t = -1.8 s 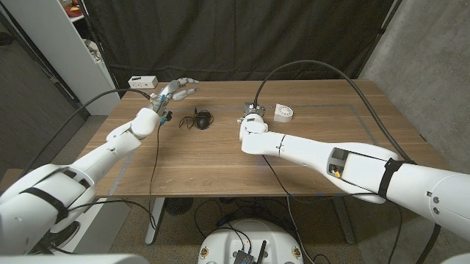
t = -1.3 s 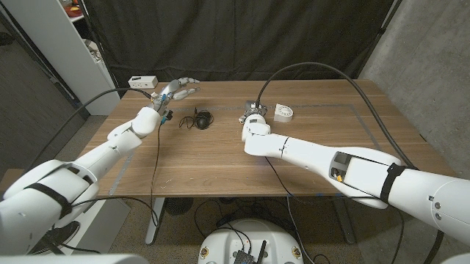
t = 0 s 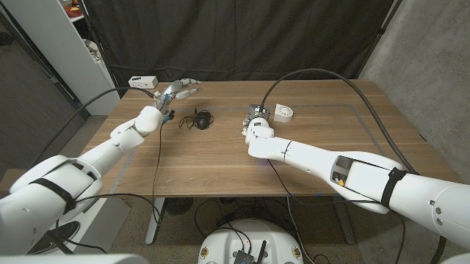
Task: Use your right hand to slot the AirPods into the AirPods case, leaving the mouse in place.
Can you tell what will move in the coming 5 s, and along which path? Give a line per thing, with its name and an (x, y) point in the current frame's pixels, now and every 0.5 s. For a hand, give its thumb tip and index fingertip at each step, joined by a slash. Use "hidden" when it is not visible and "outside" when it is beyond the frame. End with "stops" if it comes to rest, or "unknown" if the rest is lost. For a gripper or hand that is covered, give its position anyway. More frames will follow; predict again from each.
right robot hand: (243, 123)/(245, 120) (242, 120)/(244, 117) (241, 119)/(243, 116) (244, 125)/(245, 122) (247, 131)/(248, 126) (249, 133)/(250, 129) stops

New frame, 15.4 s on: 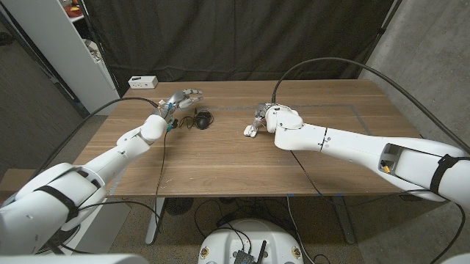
right robot hand: (253, 129)/(256, 125) (251, 129)/(254, 125) (250, 128)/(253, 125) (250, 128)/(252, 124) (249, 126)/(252, 124) (246, 126)/(253, 127) (247, 129)/(253, 128) (246, 130)/(254, 128) (248, 130)/(254, 128) (248, 129)/(253, 125) (250, 119)/(255, 114)

